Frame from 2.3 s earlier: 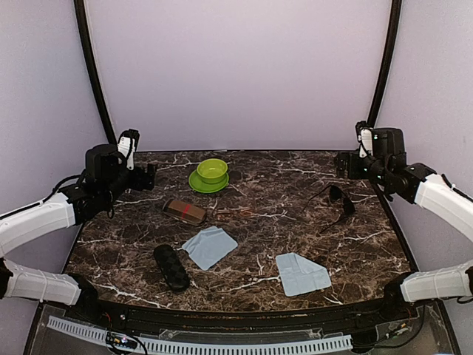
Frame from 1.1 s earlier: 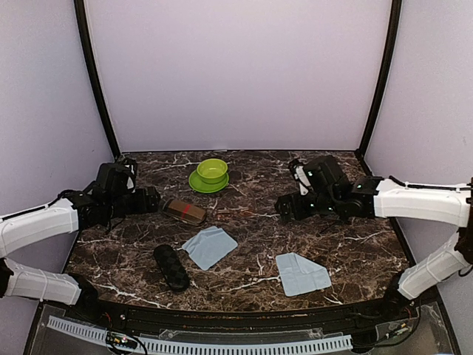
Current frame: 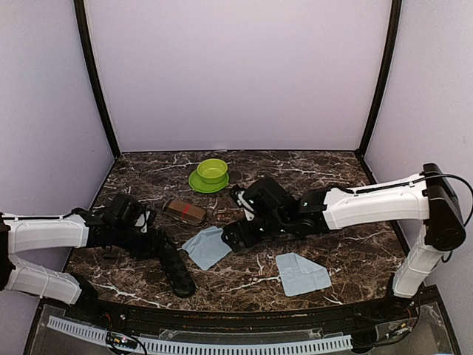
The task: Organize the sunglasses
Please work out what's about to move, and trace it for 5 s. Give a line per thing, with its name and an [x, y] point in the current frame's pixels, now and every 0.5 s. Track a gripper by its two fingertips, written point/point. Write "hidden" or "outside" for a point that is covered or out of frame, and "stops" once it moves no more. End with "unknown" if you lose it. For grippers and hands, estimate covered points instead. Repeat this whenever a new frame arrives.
black glasses case: [177, 271] [188, 281] [193, 286] [193, 286] [197, 285] [220, 242] [225, 224] [218, 219] [215, 215] [218, 213] [219, 207]
robot's left gripper: [160, 254]/[176, 249] [172, 271]/[185, 266] [149, 252]/[170, 246] [134, 235]/[158, 228] [137, 234]/[161, 229] [154, 220]/[176, 218] [192, 211]/[203, 215] [204, 211]/[207, 221] [208, 209]/[206, 221] [199, 197]/[207, 204] [199, 203]/[213, 193]
robot's right gripper: [223, 239]/[251, 225] [210, 254]/[237, 242] [187, 297]/[212, 276] [182, 303]/[208, 284] [192, 298]/[210, 285] [218, 261]/[234, 253] [226, 235]/[238, 228] [220, 231]/[228, 225] [216, 228]/[222, 222] [220, 217]/[231, 210] [214, 226]/[232, 216]

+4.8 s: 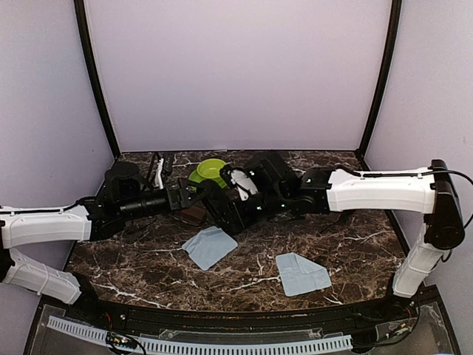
black glasses case: [220, 207] [216, 208] [218, 211] [221, 209] [221, 208] [223, 207] [227, 203] [221, 209] [221, 205] [217, 203] [220, 219]
robot's left gripper: [197, 197]/[210, 189] [204, 204]/[214, 195] [211, 202]/[217, 199] [217, 198]/[219, 198] [218, 197]/[219, 197] [217, 196]/[219, 194] [206, 193]/[222, 182] [213, 205]/[234, 197] [218, 204]/[233, 200] [211, 194]/[223, 194] [223, 211]/[227, 217]
robot's right gripper: [216, 221]/[233, 212] [211, 222]/[229, 213] [213, 230]/[238, 217] [220, 233]/[236, 223] [220, 228]/[230, 219] [225, 223]/[228, 221] [226, 214]/[233, 213] [220, 221]/[229, 219] [221, 222]/[231, 219] [231, 227]/[251, 217] [233, 218]/[243, 203]

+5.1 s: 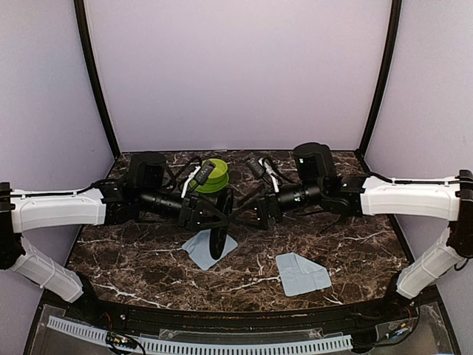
black glasses case: [221, 223] [225, 229] [228, 234] [231, 230] [234, 226] [236, 223] [236, 222] stops
robot's left gripper: [226, 216]/[228, 222] [232, 224]/[233, 230] [233, 226]/[234, 232] [231, 232]/[233, 237] [234, 232]/[236, 236] [235, 233]/[237, 236] [234, 231]/[236, 234] stops
robot's right gripper: [231, 219]/[239, 206] [228, 208]/[231, 201] [229, 205]/[231, 201] [239, 196]/[243, 194] [241, 196]/[244, 196] [241, 196]/[245, 195] [244, 204]/[250, 200] [243, 212]/[248, 208] [241, 214]/[244, 211] stops

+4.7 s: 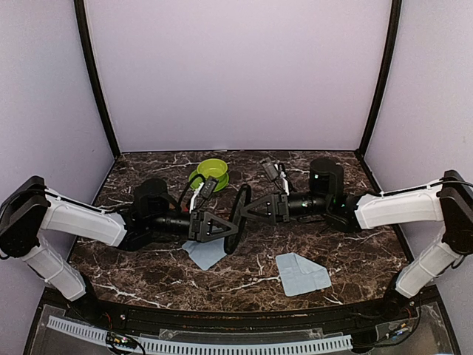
black glasses case: [237, 220] [237, 220] [237, 223] [238, 224] [239, 224] [237, 223] [237, 224] [237, 225] [237, 226] [234, 227] [232, 229]
robot's left gripper: [236, 229]/[237, 230] [237, 230]/[237, 231] [236, 232]/[236, 233] [236, 233]/[235, 235] [237, 235]/[236, 237] [233, 231]/[238, 234] [233, 234]/[238, 236] [234, 234]/[239, 236] [234, 235]/[238, 236] [230, 235]/[236, 236] [227, 237]/[233, 238]
robot's right gripper: [241, 214]/[243, 211] [242, 214]/[244, 211] [243, 217]/[244, 214] [247, 219]/[245, 215] [249, 222]/[246, 218] [246, 222]/[248, 216] [241, 225]/[246, 220] [240, 224]/[244, 220] [241, 223]/[244, 219] [240, 223]/[245, 222] [241, 226]/[247, 225]

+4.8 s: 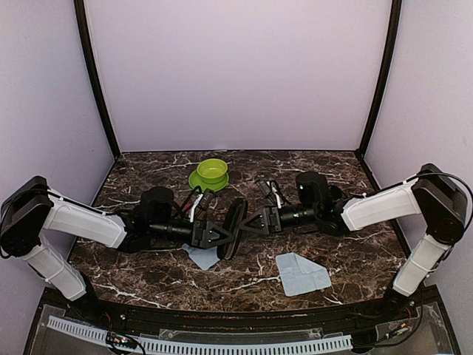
black glasses case: [232, 229] [232, 229] [239, 232] [240, 236] [241, 239] [241, 248] [238, 265] [237, 267] [235, 264] [231, 258] [230, 257]
robot's left gripper: [228, 237]/[234, 238] [226, 237]/[233, 238] [229, 239]/[236, 243] [232, 238]/[238, 242] [238, 235]/[243, 242] [230, 247]/[237, 251] [226, 263]/[231, 265] [227, 265]/[232, 265] [224, 264]/[232, 265] [221, 259]/[230, 263] [222, 250]/[229, 255]
robot's right gripper: [241, 226]/[247, 225] [241, 226]/[250, 228] [248, 228]/[257, 232] [250, 225]/[260, 229] [258, 226]/[269, 222] [273, 231]/[285, 224] [273, 237]/[286, 232] [271, 238]/[284, 234] [270, 245]/[282, 241] [261, 254]/[273, 251] [262, 250]/[275, 247]

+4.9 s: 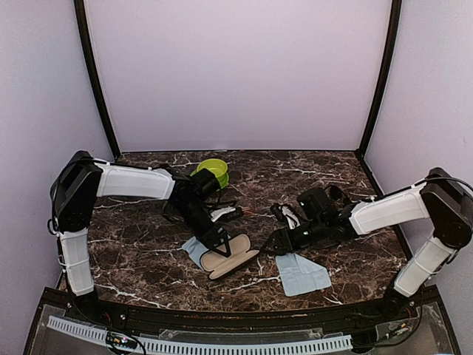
light blue cleaning cloth: [302, 274] [302, 274] [302, 274] [302, 274] [302, 274] [302, 274] [302, 274] [300, 275] [295, 276] [291, 276] [291, 276]
robot's left gripper: [222, 250]/[229, 256] [226, 234]/[236, 248] [244, 224]/[256, 242] [245, 222]/[259, 239] [256, 239]/[267, 258] [282, 252]/[290, 270] [273, 273]/[279, 292] [272, 259]/[281, 279] [255, 252]/[268, 272] [252, 258]/[263, 278] [266, 255]/[277, 275]
robot's right gripper: [261, 251]/[274, 248] [280, 246]/[295, 243] [298, 258]/[311, 254] [301, 271]/[310, 267] [304, 269]/[309, 267] [309, 268]/[310, 268] [301, 263]/[310, 260] [300, 270]/[305, 268] [291, 270]/[291, 269] [285, 268]/[291, 264] [306, 276]/[316, 274]

